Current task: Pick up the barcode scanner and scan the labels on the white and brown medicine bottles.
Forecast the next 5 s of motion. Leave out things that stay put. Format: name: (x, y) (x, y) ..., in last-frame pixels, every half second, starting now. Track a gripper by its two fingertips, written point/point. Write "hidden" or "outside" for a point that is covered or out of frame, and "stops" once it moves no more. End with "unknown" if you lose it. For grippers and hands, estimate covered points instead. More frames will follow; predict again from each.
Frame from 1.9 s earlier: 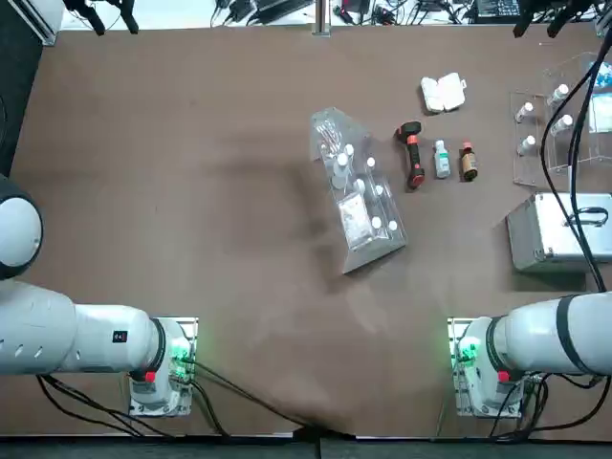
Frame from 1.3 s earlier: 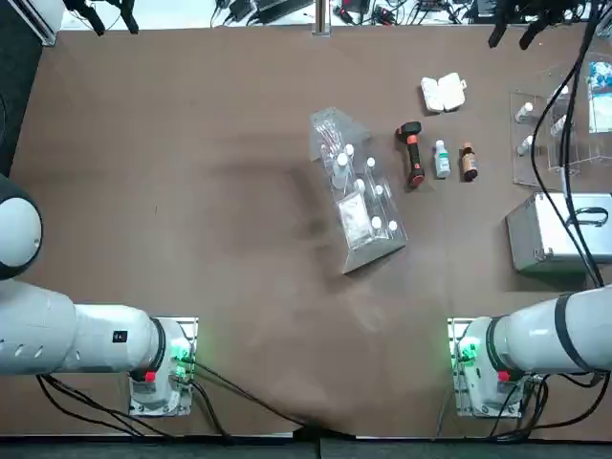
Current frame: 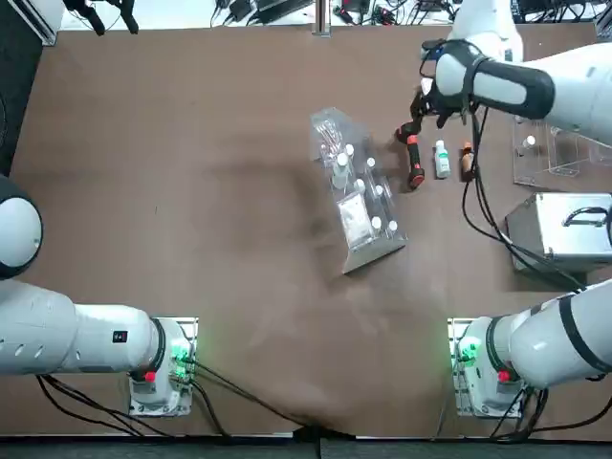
right gripper: (416, 125)/(440, 127) (411, 135)/(434, 135) (407, 144)/(430, 143) (407, 152)/(430, 151) (406, 154)/(429, 154) (404, 157)/(428, 157) (404, 158)/(428, 158) (404, 158)/(427, 158) (406, 159)/(422, 159) (407, 159)/(420, 160) (412, 157)/(425, 158)

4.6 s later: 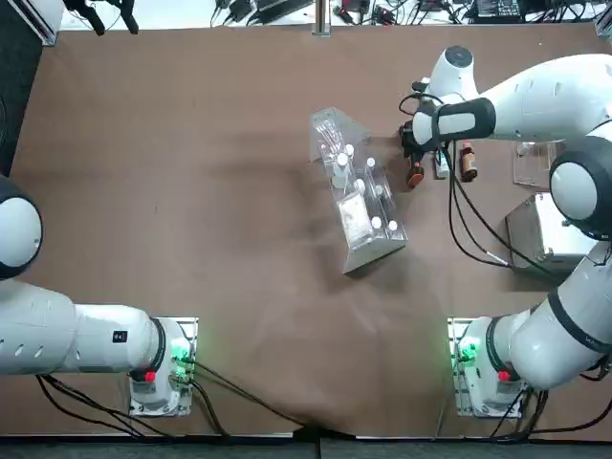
black and red barcode scanner: (414, 152) (421, 149) (430, 147) (450, 152) (462, 158) (463, 160) (470, 156) (483, 153) (491, 155) (493, 159) (493, 161)
right gripper: (407, 159)/(420, 160) (413, 156)/(427, 157) (421, 155)/(436, 156) (439, 161)/(456, 162) (449, 168)/(466, 169) (451, 170)/(468, 171) (458, 166)/(475, 166) (472, 163)/(489, 163) (481, 164)/(497, 164) (483, 168)/(499, 168) (483, 171)/(499, 171)

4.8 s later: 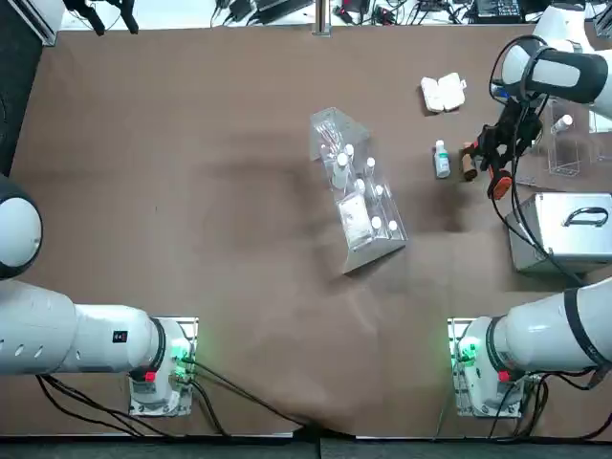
black and red barcode scanner: (493, 161) (493, 162) (493, 161) (484, 146) (462, 139) (446, 142) (432, 146) (420, 150) (419, 152) (417, 154) (416, 158)
right gripper: (483, 170)/(499, 170) (483, 171)/(499, 171) (483, 170)/(499, 170) (474, 155)/(490, 155) (452, 148)/(469, 147) (437, 151)/(453, 150) (423, 155)/(438, 155) (412, 158)/(426, 159) (411, 160)/(424, 161) (409, 162)/(423, 163) (408, 164)/(422, 165)

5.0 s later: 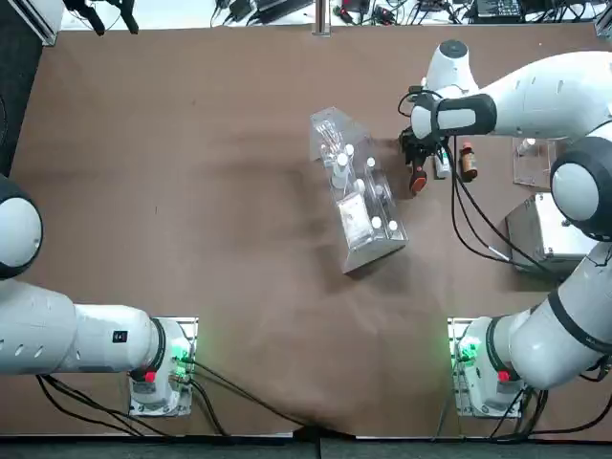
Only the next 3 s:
right gripper: (408, 164)/(422, 165) (401, 158)/(425, 158) (428, 120)/(453, 119) (459, 77)/(488, 75) (477, 34)/(509, 32) (503, 31)/(536, 32) (528, 28)/(563, 31)

